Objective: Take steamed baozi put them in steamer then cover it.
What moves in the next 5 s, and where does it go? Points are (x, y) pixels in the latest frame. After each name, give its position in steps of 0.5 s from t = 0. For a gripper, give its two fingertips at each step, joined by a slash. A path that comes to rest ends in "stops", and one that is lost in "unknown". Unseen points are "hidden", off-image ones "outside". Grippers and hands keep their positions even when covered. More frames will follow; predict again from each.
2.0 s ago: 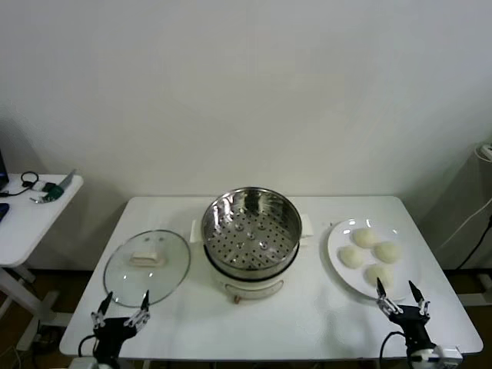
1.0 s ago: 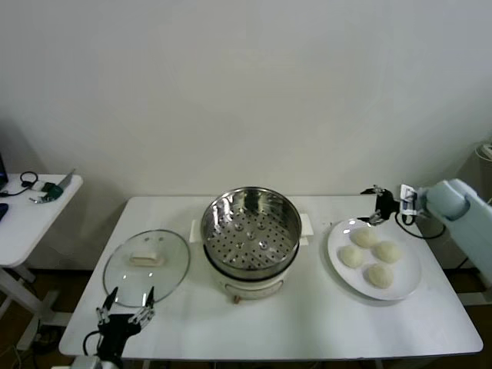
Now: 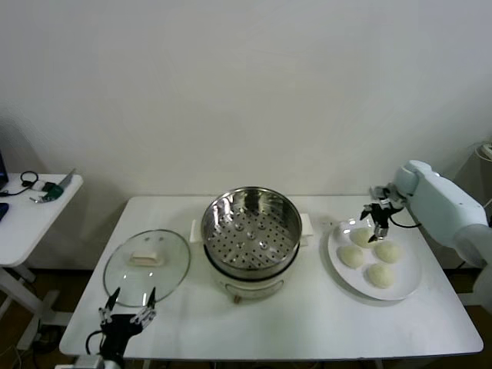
white baozi: (364, 238) (365, 237) (365, 232) (354, 213) (296, 179) (262, 206) (254, 211) (248, 215) stops
robot's right gripper: (361, 224)/(367, 247) (364, 228)/(369, 249) (364, 230)/(368, 247) (351, 193)/(357, 208) (274, 175)/(291, 187) (244, 210)/(263, 214) (235, 211)/(253, 215) (234, 207)/(261, 214) (300, 178)/(323, 198) (353, 221)/(365, 247) (350, 243)/(357, 267)

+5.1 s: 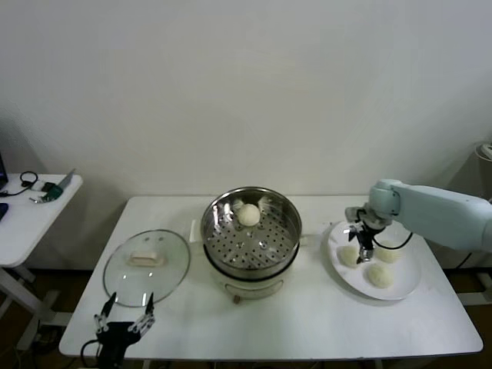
white baozi: (351, 256) (351, 256) (319, 197) (251, 204) (231, 229) (225, 236) stops
white baozi: (380, 275) (380, 275) (380, 275) (380, 275) (380, 275) (380, 275) (380, 275) (380, 275) (380, 275) (374, 263) (364, 244)
robot's left gripper: (117, 299)/(153, 298) (117, 299)/(153, 298) (120, 295)/(156, 295) (122, 292)/(158, 293) (122, 293)/(158, 294) (123, 293)/(159, 294) (128, 291)/(164, 292) (133, 294)/(168, 296) (133, 299)/(168, 301) stops
robot's right gripper: (349, 245)/(355, 267) (350, 248)/(354, 264) (315, 184)/(319, 201) (245, 200)/(250, 218) (224, 223)/(230, 241) (222, 219)/(230, 245) (314, 197)/(326, 224) (381, 243)/(394, 272) (379, 262)/(390, 290) (375, 268)/(383, 291) (380, 271)/(385, 288)

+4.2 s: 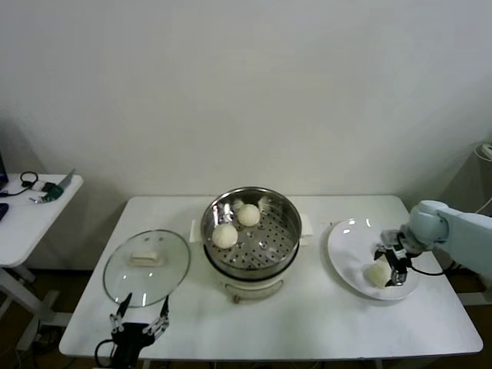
white baozi: (380, 275) (370, 255) (360, 236) (350, 216) (282, 225) (259, 247) (248, 256) stops
robot's right gripper: (375, 265)/(385, 292) (377, 269)/(384, 291) (378, 268)/(384, 284) (339, 209)/(348, 225) (270, 229)/(287, 238) (243, 254)/(260, 258) (239, 243)/(270, 250) (328, 192)/(350, 215) (380, 217)/(393, 243) (385, 236)/(395, 260) (385, 244)/(392, 265)

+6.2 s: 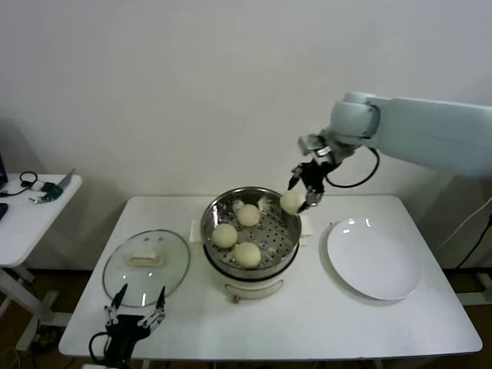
white baozi: (293, 203) (274, 228) (270, 231) stops
robot's left gripper: (128, 290)/(164, 292) (124, 290)/(161, 292) (121, 287)/(158, 288) (120, 278)/(157, 280) (111, 265)/(150, 267) (106, 258)/(145, 263) (95, 252)/(125, 265) (112, 258)/(128, 273) (127, 256)/(138, 272) (130, 247)/(140, 263) (133, 245)/(139, 256)
robot's right gripper: (289, 194)/(298, 217) (268, 219)/(278, 240) (261, 219)/(273, 244) (259, 167)/(257, 195) (310, 143)/(288, 160) (355, 195)/(328, 204) (366, 281)/(337, 283) (365, 305)/(335, 304) (370, 314)/(339, 311) stops

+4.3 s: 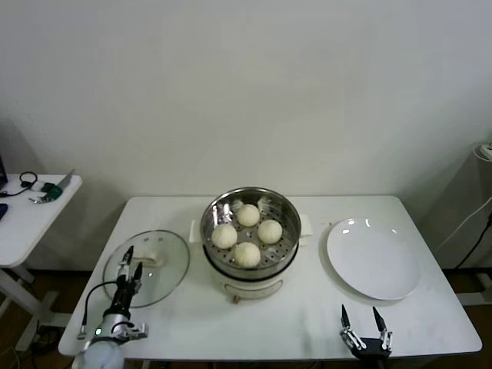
glass lid with white handle: (147, 268) (147, 268) (146, 268) (134, 258) (119, 234) (161, 216) (227, 217) (263, 221) (255, 226) (250, 228) (251, 228)
robot's left gripper: (130, 252)/(140, 267) (131, 243)/(139, 258) (136, 251)/(138, 256) (134, 248)/(135, 250) (100, 218)/(102, 220) (134, 195)/(136, 198) (213, 193)/(214, 195) (252, 199)/(253, 201) (245, 205)/(246, 207) (240, 208)/(241, 209) (241, 202)/(243, 210)
robot's right gripper: (371, 315)/(340, 312) (372, 316)/(341, 313) (372, 314)/(340, 311) (372, 315)/(341, 311) (379, 315)/(347, 312) (384, 315)/(351, 313) (388, 307)/(356, 305) (392, 302)/(359, 299) stops

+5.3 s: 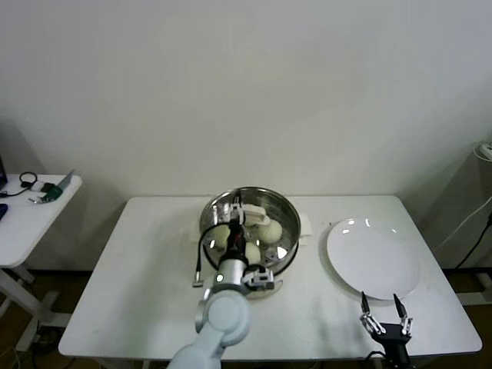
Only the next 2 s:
robot's left gripper: (236, 196)/(240, 212) (235, 199)/(243, 220) (222, 203)/(237, 225) (165, 223)/(197, 236) (129, 254)/(163, 256)

